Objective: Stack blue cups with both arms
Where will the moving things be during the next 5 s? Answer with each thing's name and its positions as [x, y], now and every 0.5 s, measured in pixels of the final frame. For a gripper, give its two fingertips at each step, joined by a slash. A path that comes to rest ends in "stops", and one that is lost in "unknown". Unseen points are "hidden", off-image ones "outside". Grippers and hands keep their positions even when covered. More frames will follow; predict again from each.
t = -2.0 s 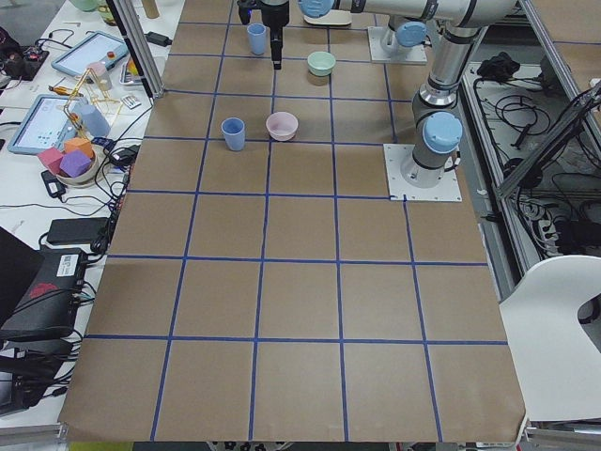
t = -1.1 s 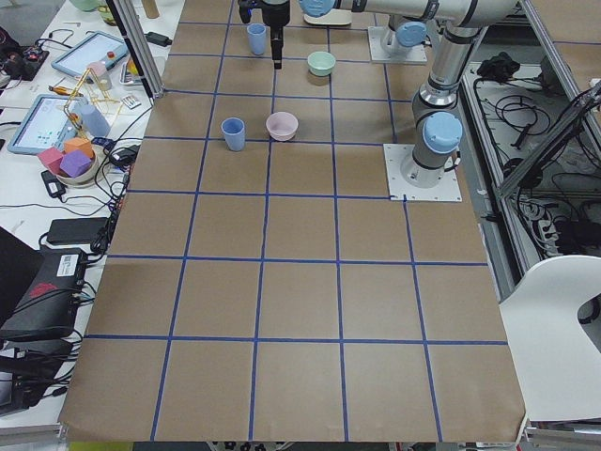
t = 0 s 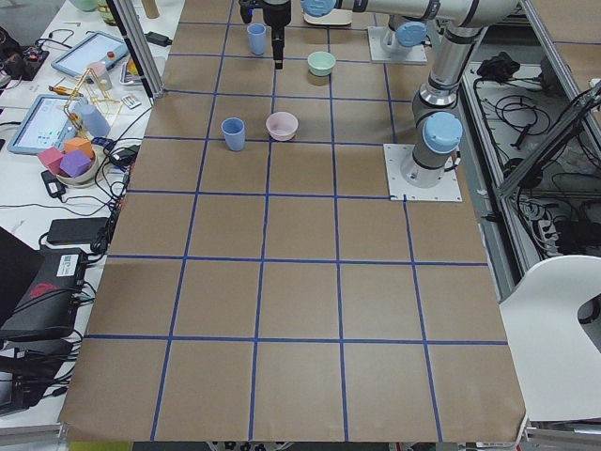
blue cup: [234, 133] [234, 133] [234, 133] [234, 133] [234, 133] [234, 133] [236, 125] [238, 117] [241, 108] [249, 95] [258, 82]
robot's left gripper: [279, 70]/[279, 51] [279, 69]/[280, 51] [273, 73]/[274, 55] [239, 93]/[241, 75] [225, 114]/[228, 97] [231, 125]/[234, 108] [233, 123]/[234, 117] [232, 117]/[232, 116] [238, 100]/[238, 100] [256, 75]/[256, 75] [257, 70]/[257, 69]
robot's right gripper: outside outside outside outside [254, 14]/[253, 4] [256, 25]/[254, 17] [259, 31]/[258, 23] [260, 34]/[259, 26] [261, 35]/[261, 31] [262, 30]/[261, 29] [258, 22]/[258, 21]

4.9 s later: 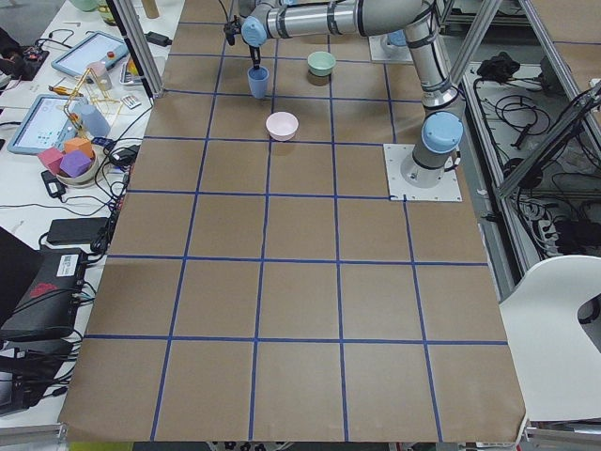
blue cup: hidden hidden hidden hidden [265, 42] [260, 48] [256, 54] [254, 59] [255, 64] [255, 74] [255, 74]
robot's left gripper: [258, 70]/[257, 69] [256, 72]/[256, 72] [258, 68]/[256, 60] [273, 57]/[272, 42] [293, 56]/[290, 40] [280, 67]/[280, 49] [272, 68]/[273, 50] stops
robot's right gripper: [258, 22]/[258, 22] [258, 20]/[258, 19] [258, 18]/[258, 18] [261, 22]/[261, 21] [267, 36]/[267, 36] [260, 46]/[260, 45] [257, 51]/[257, 50] [258, 53]/[258, 53] [258, 56]/[258, 55] [256, 57]/[258, 48] [256, 37]/[257, 26]

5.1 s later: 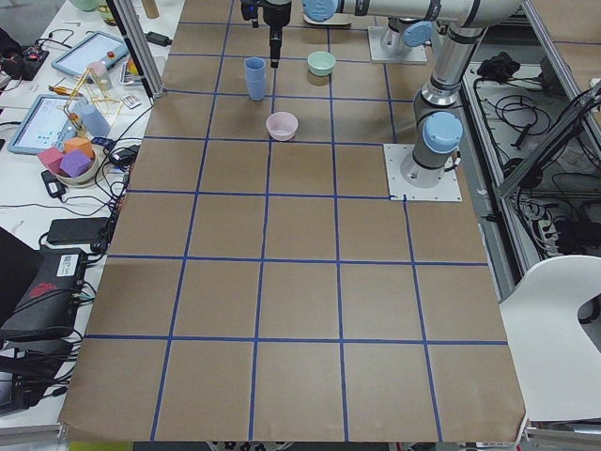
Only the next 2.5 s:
robot's right gripper: [257, 30]/[257, 20] [276, 1]/outside outside outside stops

